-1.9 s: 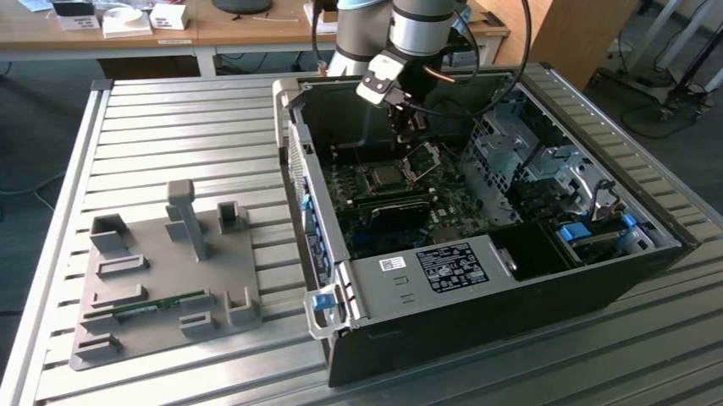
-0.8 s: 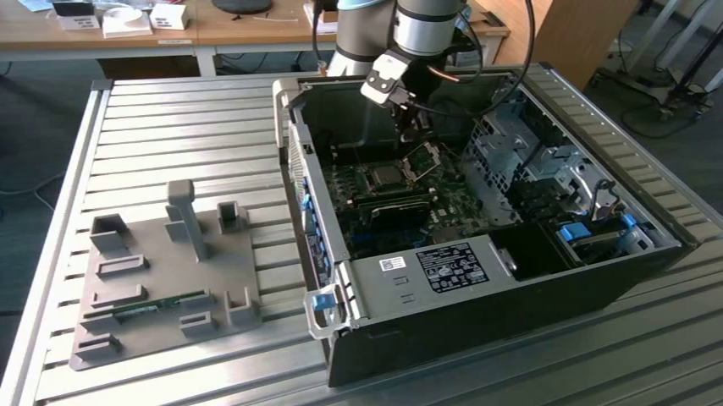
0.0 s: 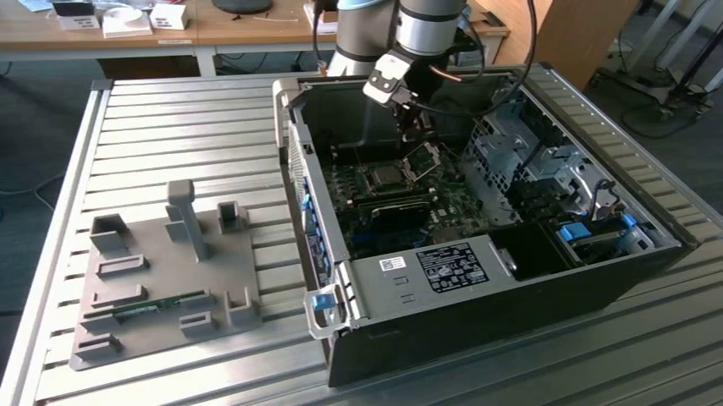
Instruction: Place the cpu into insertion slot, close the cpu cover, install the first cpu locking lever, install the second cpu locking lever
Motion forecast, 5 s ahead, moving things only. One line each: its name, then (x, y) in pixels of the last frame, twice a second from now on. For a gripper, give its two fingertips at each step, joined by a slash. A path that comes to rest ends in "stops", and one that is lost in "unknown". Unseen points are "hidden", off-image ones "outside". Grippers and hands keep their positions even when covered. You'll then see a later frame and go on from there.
gripper: (407, 149)/(407, 149) (411, 148)/(411, 148) (415, 147)/(415, 147) (419, 146)/(419, 146) (423, 145)/(423, 145) (425, 144)/(425, 144) (428, 144)/(428, 144) (431, 143)/(431, 143) (434, 143)/(434, 143) (437, 142)/(437, 142) (441, 141)/(441, 141)

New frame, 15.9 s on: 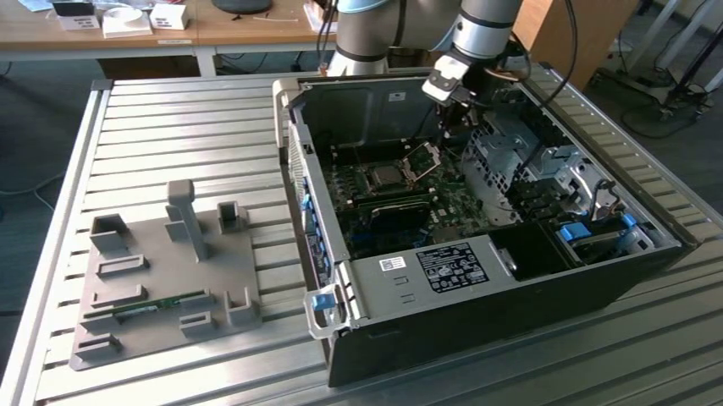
gripper: (446, 144)/(446, 144) (445, 146)/(445, 146) (445, 147)/(445, 147) (445, 148)/(445, 147) (445, 148)/(445, 147) (445, 148)/(445, 148) (443, 148)/(443, 148) (441, 149)/(441, 148) (437, 149)/(437, 149) (432, 151)/(432, 151) (426, 153)/(426, 153)

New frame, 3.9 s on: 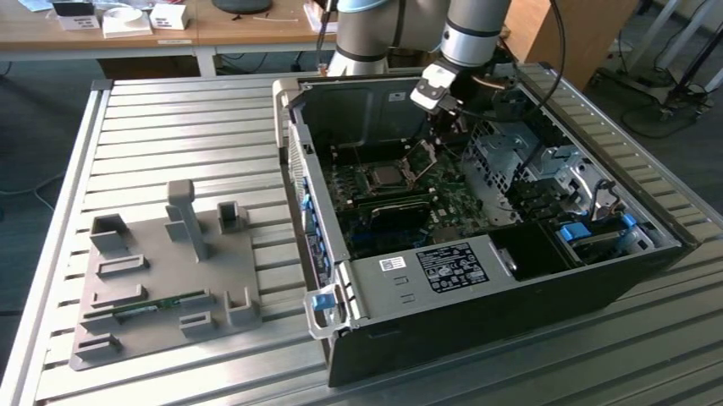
metal cpu socket cover: (419, 160) (417, 160) (415, 160) (412, 160) (402, 166) (393, 172) (388, 175) stops
gripper: (438, 149)/(438, 149) (433, 151)/(433, 151) (427, 152)/(427, 152) (421, 154)/(421, 154) (417, 155)/(417, 155) (413, 156)/(413, 156) (412, 156)/(412, 156) (411, 156)/(411, 156) (411, 157)/(411, 157) (409, 157)/(409, 157) (403, 158)/(403, 158)

